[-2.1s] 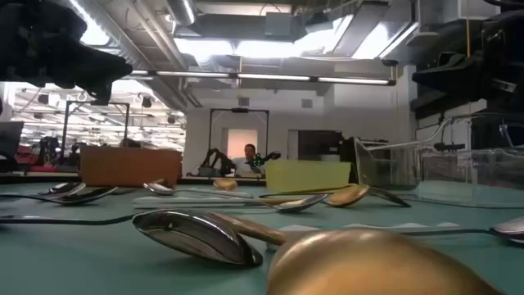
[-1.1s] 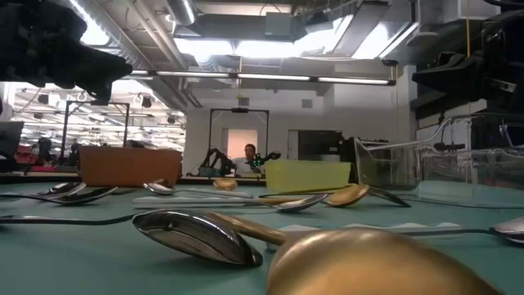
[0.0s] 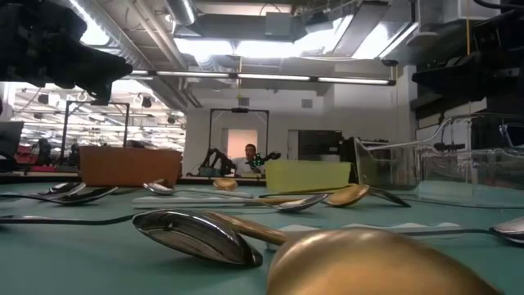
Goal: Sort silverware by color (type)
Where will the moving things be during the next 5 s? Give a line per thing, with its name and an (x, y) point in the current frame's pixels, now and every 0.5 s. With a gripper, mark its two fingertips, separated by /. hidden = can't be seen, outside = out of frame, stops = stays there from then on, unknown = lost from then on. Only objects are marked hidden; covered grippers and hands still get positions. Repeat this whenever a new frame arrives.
robot's right gripper: (416, 75)/(416, 75) (415, 65)/(415, 65) (418, 36)/(410, 47) (419, 23)/(411, 38) (395, 16)/(393, 30) (346, 37)/(352, 43) (301, 71)/(307, 76) (289, 120)/(292, 120) (294, 150)/(296, 150) (299, 181)/(300, 181) (307, 192)/(306, 190)

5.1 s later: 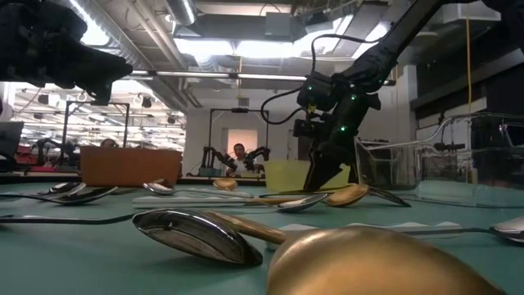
gold spoon: (326, 191) (326, 191) (326, 191) (326, 191) (328, 190) (328, 178) (331, 147) (355, 105) (400, 85) (439, 79) (465, 90)
clear plastic bin: (449, 165) (449, 165) (449, 165) (449, 165) (453, 165) (465, 166) stops
robot's right gripper: (309, 193)/(307, 190) (311, 194)/(310, 192) (311, 194)/(311, 193) (310, 193)/(310, 193) (309, 191)/(309, 191) (307, 171)/(307, 171) (307, 132)/(307, 132) (326, 76)/(326, 76) (371, 52)/(371, 52) (403, 50)/(403, 50) (431, 52)/(431, 52)

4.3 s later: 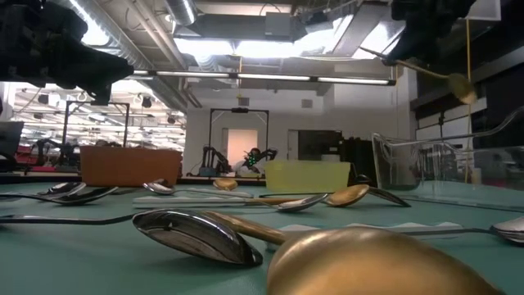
gold spoon: (428, 75) (454, 86) (481, 96) (495, 127) (497, 159) (495, 184) (493, 194) stops
robot's left gripper: (132, 70)/(126, 65) (132, 70)/(126, 65) (132, 70)/(126, 65) (132, 70)/(126, 65) (132, 70)/(126, 65) (132, 70)/(126, 65) (132, 70)/(126, 65) (132, 70)/(126, 65) (132, 70)/(126, 65) (139, 49)/(135, 42) (137, 23)/(135, 15)
robot's right gripper: (394, 56)/(394, 56) (417, 46)/(417, 47) (448, 73)/(448, 73) (461, 118)/(461, 118) (460, 152)/(460, 152) (459, 177)/(459, 177) (461, 186)/(461, 186) (461, 187)/(462, 187) (461, 187)/(463, 187) (462, 180)/(463, 181) (442, 143)/(442, 145)

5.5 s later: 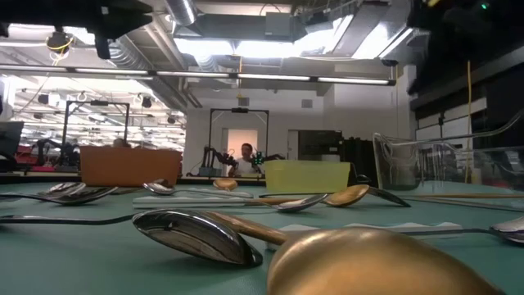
silver spoon: (141, 188) (141, 188) (141, 188) (141, 188) (141, 188) (141, 188) (143, 187) (145, 186) (146, 185) (151, 172) (164, 142)
robot's left gripper: (154, 18)/(155, 11) (174, 36)/(176, 30) (167, 101)/(172, 97) (157, 144)/(162, 143) (147, 175)/(153, 175) (142, 188)/(147, 189) (140, 192)/(146, 193) (142, 193)/(143, 193) (143, 191)/(143, 191) (151, 176)/(151, 176) (167, 144)/(167, 144)
robot's right gripper: (410, 87)/(409, 88) (373, 38)/(373, 40) (371, 34)/(371, 36) stops

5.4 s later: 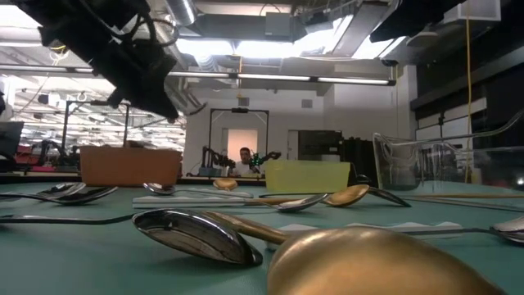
silver spoon: (174, 116) (173, 107) (148, 126) (135, 144) (132, 157) (129, 169) (129, 174) (129, 176) (129, 177) hidden hidden
robot's left gripper: (177, 115)/(177, 115) (174, 104)/(174, 104) (141, 126)/(141, 126) (129, 143)/(130, 143) (134, 148)/(134, 148) (132, 163)/(132, 163) (132, 166)/(132, 166) (131, 166)/(132, 166) (131, 165)/(132, 166) (133, 161)/(134, 161) (142, 138)/(143, 138)

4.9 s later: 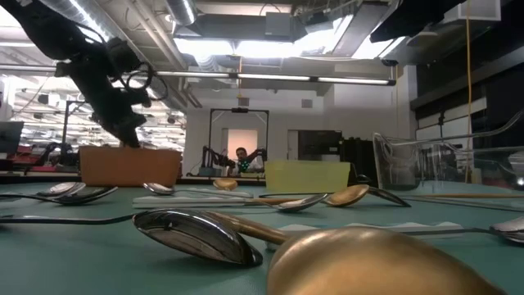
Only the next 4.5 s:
silver spoon: (190, 192) (190, 192) (190, 192) (190, 192) (190, 192) (190, 192) (190, 192) (188, 192) (227, 167) (282, 105)
robot's left gripper: (137, 146)/(139, 147) (171, 113)/(172, 112) (195, 81)/(195, 80) (210, 22)/(209, 16) (245, 39)/(243, 29) (230, 131)/(226, 130) (201, 193)/(194, 196) (194, 200)/(191, 201) (221, 181)/(220, 181) (298, 94)/(298, 94)

